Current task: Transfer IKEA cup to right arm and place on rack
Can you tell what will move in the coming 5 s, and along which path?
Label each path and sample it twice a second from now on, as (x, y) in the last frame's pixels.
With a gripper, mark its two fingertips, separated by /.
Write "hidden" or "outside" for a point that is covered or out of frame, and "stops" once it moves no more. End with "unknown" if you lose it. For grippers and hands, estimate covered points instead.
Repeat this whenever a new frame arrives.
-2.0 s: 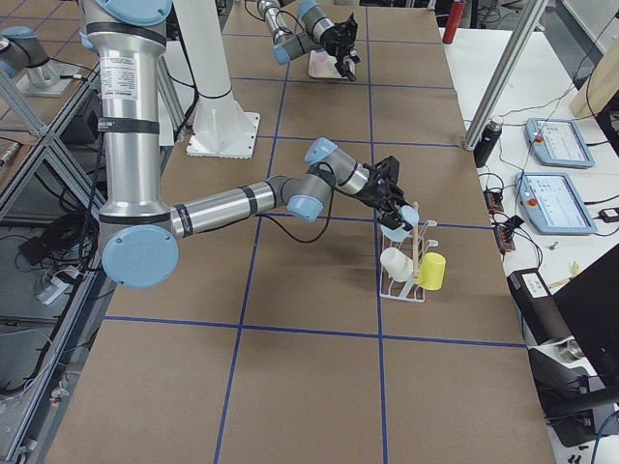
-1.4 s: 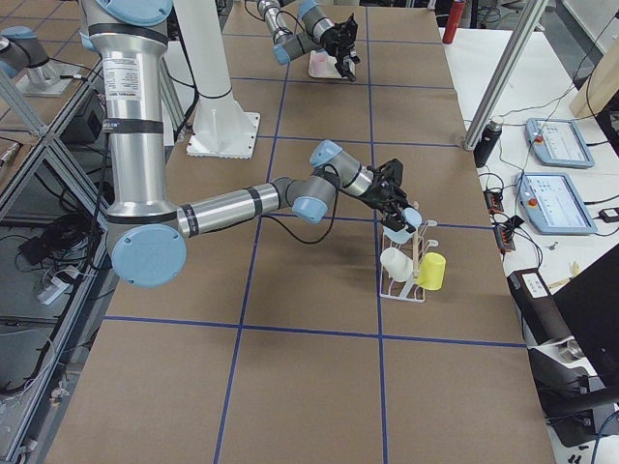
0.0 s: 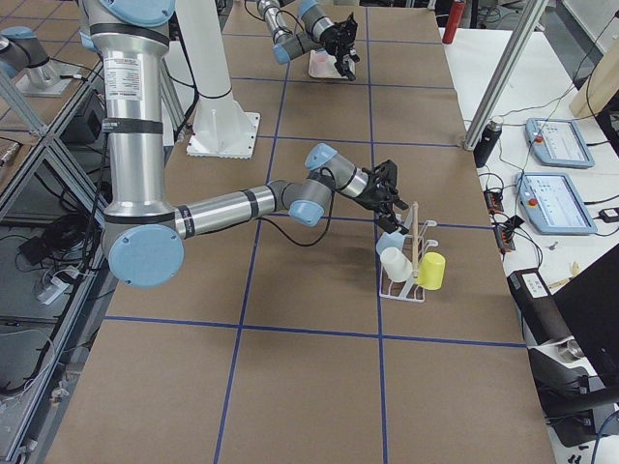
grey cup: (345, 64) (345, 64) (345, 64) (345, 64) (345, 64) (345, 64) (345, 64) (345, 63) (344, 61) (344, 60) (358, 50)
robot's left gripper: (354, 78)/(358, 61) (352, 65)/(356, 52) (348, 53)/(348, 52) (348, 43)/(344, 49) (356, 36)/(349, 43) (357, 43)/(350, 51) (355, 44)/(349, 53) (352, 50)/(345, 58) (350, 53)/(345, 59) (345, 53)/(345, 53) (354, 29)/(354, 29)
robot's right gripper: (407, 209)/(407, 232) (399, 169)/(401, 193) (385, 128)/(385, 155) (381, 97)/(379, 126) (380, 87)/(377, 115) (379, 85)/(375, 113) (379, 85)/(375, 113) (379, 83)/(375, 112) stops

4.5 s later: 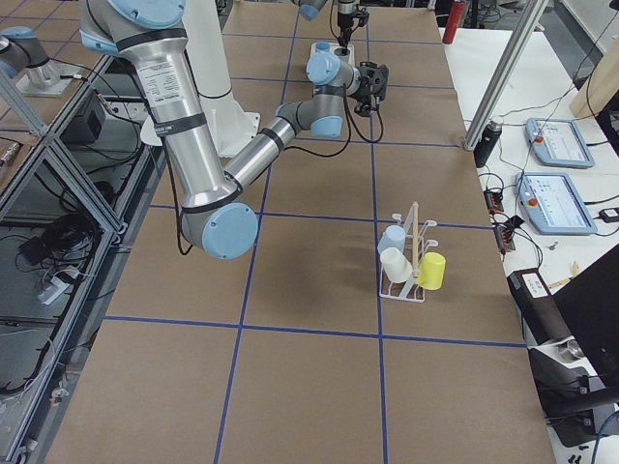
grey cup: (343, 60) (358, 50) (372, 40) (377, 37) (380, 37) (383, 37) (382, 41) (379, 46) (376, 49) (373, 53) (373, 55)
robot's left gripper: (345, 53)/(345, 53) (354, 29)/(353, 29) (372, 27)/(372, 27) (375, 45)/(375, 45) (374, 53)/(374, 53) (377, 45)/(377, 44) (372, 49)/(372, 48) (370, 53)/(370, 52) (364, 57)/(365, 56) stops
robot's right gripper: (378, 80)/(374, 109) (378, 79)/(374, 108) (378, 80)/(374, 108) (380, 73)/(375, 102) (380, 52)/(374, 81) (381, 42)/(374, 71) stops

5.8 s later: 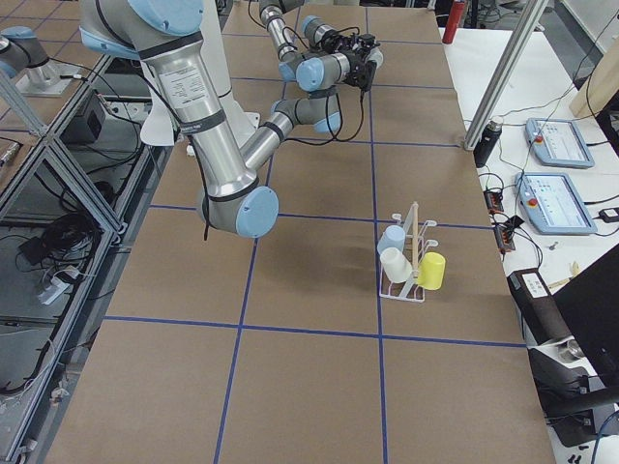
grey cup: (371, 57) (371, 58) (388, 68) (407, 80) (432, 127) (452, 171) (452, 196) (452, 221) (450, 235) (445, 234) (440, 234)
robot's left gripper: (360, 62)/(360, 61) (354, 67)/(364, 51) (351, 69)/(366, 45) (354, 74)/(366, 49) (358, 81)/(366, 58) stops
robot's right gripper: (378, 44)/(371, 70) (378, 47)/(373, 68) (389, 46)/(384, 67) (414, 66)/(411, 89) (439, 115)/(438, 136) (464, 165)/(464, 184) (472, 201)/(475, 220) (462, 220)/(468, 238) (455, 225)/(461, 243) (450, 224)/(456, 242) (442, 225)/(449, 243)

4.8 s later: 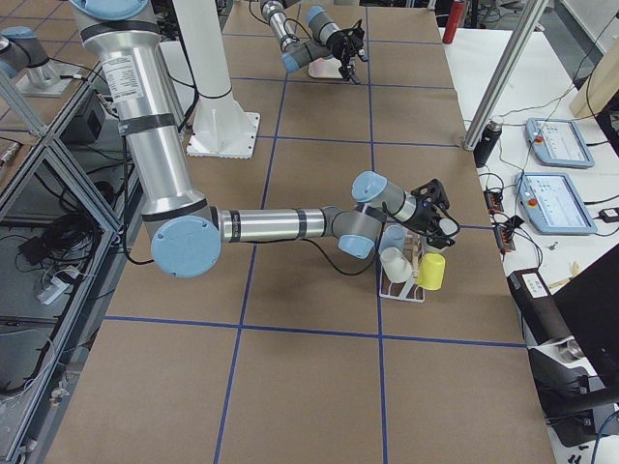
grey cup: (442, 234) (439, 234) (436, 237) (435, 239) (435, 242) (433, 245) (432, 249) stops
robot's left gripper: (359, 81)/(366, 61) (359, 82)/(366, 61) (359, 82)/(365, 61) (358, 82)/(365, 62) (358, 82)/(365, 62) (358, 81)/(365, 61) (362, 71)/(369, 52) (361, 53)/(364, 40) (355, 35)/(354, 32) (343, 26)/(339, 28) (339, 22)/(333, 29)
robot's right gripper: (445, 225)/(451, 243) (441, 225)/(447, 243) (438, 230)/(445, 247) (437, 233)/(444, 250) (436, 231)/(445, 252) (437, 226)/(447, 250) (439, 211)/(450, 236) (426, 175)/(436, 200) (410, 138)/(414, 167) (396, 113)/(396, 143) (387, 105)/(386, 134)

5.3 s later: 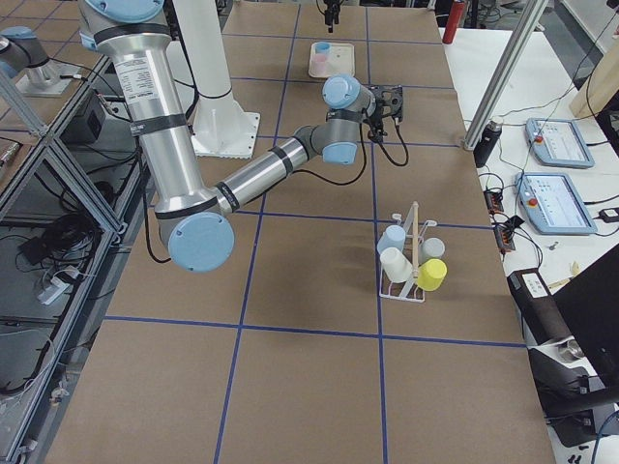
light blue cup: (322, 53) (322, 53) (322, 53) (322, 53) (322, 53) (324, 50) (328, 45) (332, 39) (352, 33) (373, 27) (386, 23)
robot's left gripper: (337, 24)/(331, 32) (340, 30)/(334, 38) (337, 32)/(332, 41) (332, 37)/(326, 45) (329, 38)/(323, 46) (326, 43)/(323, 48) (324, 46)/(324, 46) (333, 33)/(332, 34) (361, 21)/(361, 22) (377, 18)/(378, 18) (382, 27)/(383, 27)
robot's right gripper: (385, 104)/(385, 133) (385, 103)/(384, 132) (384, 103)/(384, 132) (384, 102)/(384, 131) (384, 102)/(383, 131) (384, 101)/(383, 130) (384, 101)/(383, 130) (383, 100)/(383, 129) (384, 99)/(383, 128) (386, 91)/(384, 121) (392, 67)/(387, 97)

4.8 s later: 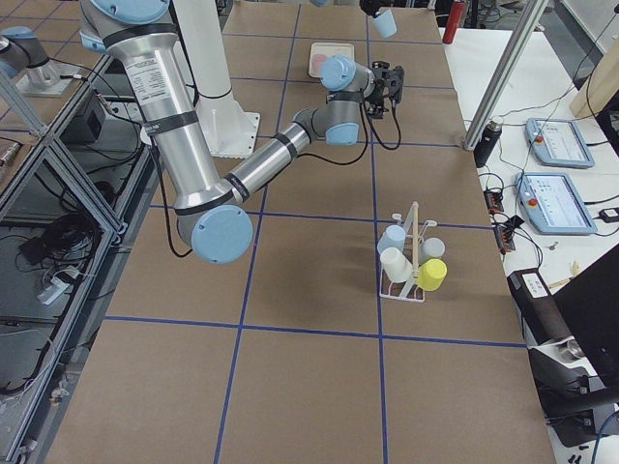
light blue cup: (385, 23) (387, 23) (387, 27) (383, 37) (380, 45) (377, 48) (375, 51) (373, 51) (373, 50) (378, 50) (395, 52)
robot's left gripper: (380, 23)/(381, 23) (382, 29)/(383, 29) (379, 33)/(380, 32) (372, 45)/(373, 44) (369, 52)/(369, 51) (363, 56)/(364, 55) (361, 57)/(361, 57) (360, 57)/(360, 56) (354, 52)/(361, 39) (349, 56)/(364, 29) (352, 54)/(366, 27)
robot's right gripper: (390, 78)/(387, 108) (389, 57)/(384, 86) (383, 46)/(377, 75) (381, 39)/(373, 68) (380, 38)/(372, 67) (378, 39)/(370, 68) (377, 40)/(369, 68) (377, 39)/(370, 66) (379, 42)/(373, 64) (389, 39)/(383, 61) (409, 41)/(404, 64)

